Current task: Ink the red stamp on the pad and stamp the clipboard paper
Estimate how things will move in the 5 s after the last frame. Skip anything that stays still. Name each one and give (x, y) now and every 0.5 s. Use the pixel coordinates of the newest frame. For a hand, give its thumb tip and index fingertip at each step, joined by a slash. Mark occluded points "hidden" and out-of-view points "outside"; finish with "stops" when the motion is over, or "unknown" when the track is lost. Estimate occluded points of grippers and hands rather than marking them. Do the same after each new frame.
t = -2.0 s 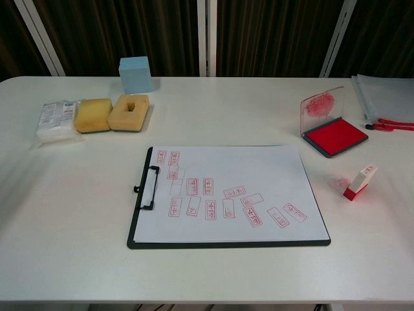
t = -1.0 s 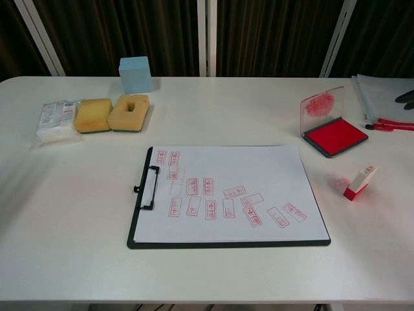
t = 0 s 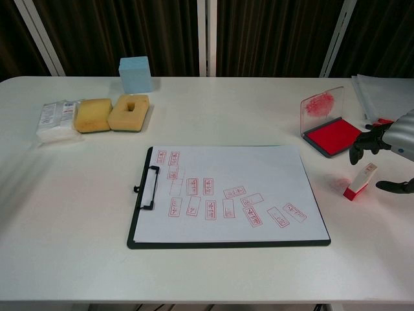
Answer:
red and white stamp: (360, 182) (360, 182) (360, 182) (360, 182) (358, 172) (363, 130) (356, 121) (355, 122) (355, 123) (357, 124) (353, 117)
right robot hand: (376, 185)/(353, 163) (366, 186)/(356, 173) (367, 184)/(360, 173) (365, 183)/(360, 174) (364, 174)/(359, 164) (366, 131)/(361, 119) (358, 122)/(353, 109) (356, 122)/(352, 111) (356, 125)/(353, 113) (357, 127)/(353, 115) (353, 119)/(350, 107)

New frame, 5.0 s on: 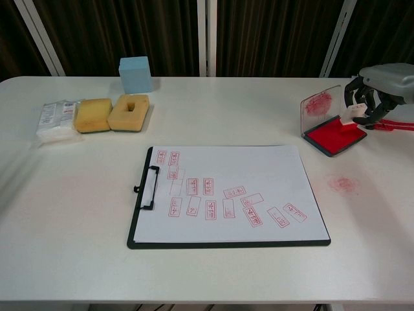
red and white stamp: (353, 117) (328, 126) (303, 146) (288, 170) (288, 181) (287, 183) (286, 184) (286, 184) (285, 182) (290, 174) (325, 162)
right robot hand: (353, 119)/(350, 107) (331, 128)/(326, 115) (306, 147)/(300, 134) (292, 172)/(285, 160) (292, 183)/(284, 171) (291, 185)/(284, 173) (290, 187)/(283, 174) (289, 187)/(282, 174) (288, 185)/(281, 172) (294, 177)/(287, 164) (329, 165)/(323, 153)

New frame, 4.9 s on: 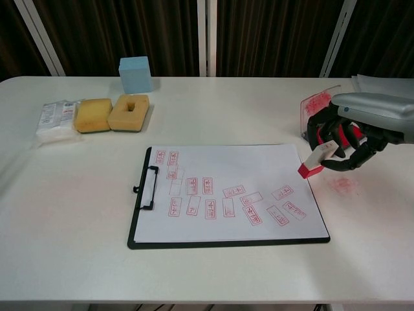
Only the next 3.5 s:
red and white stamp: (318, 159) (355, 172) (358, 178) (358, 182) (357, 181) (355, 179) (359, 182) (364, 187)
right robot hand: (321, 163)/(315, 150) (359, 174)/(354, 162) (362, 180)/(356, 168) (361, 185)/(355, 173) (363, 179)/(349, 169) (369, 181)/(347, 164) (376, 183)/(353, 167) (380, 182)/(356, 167)

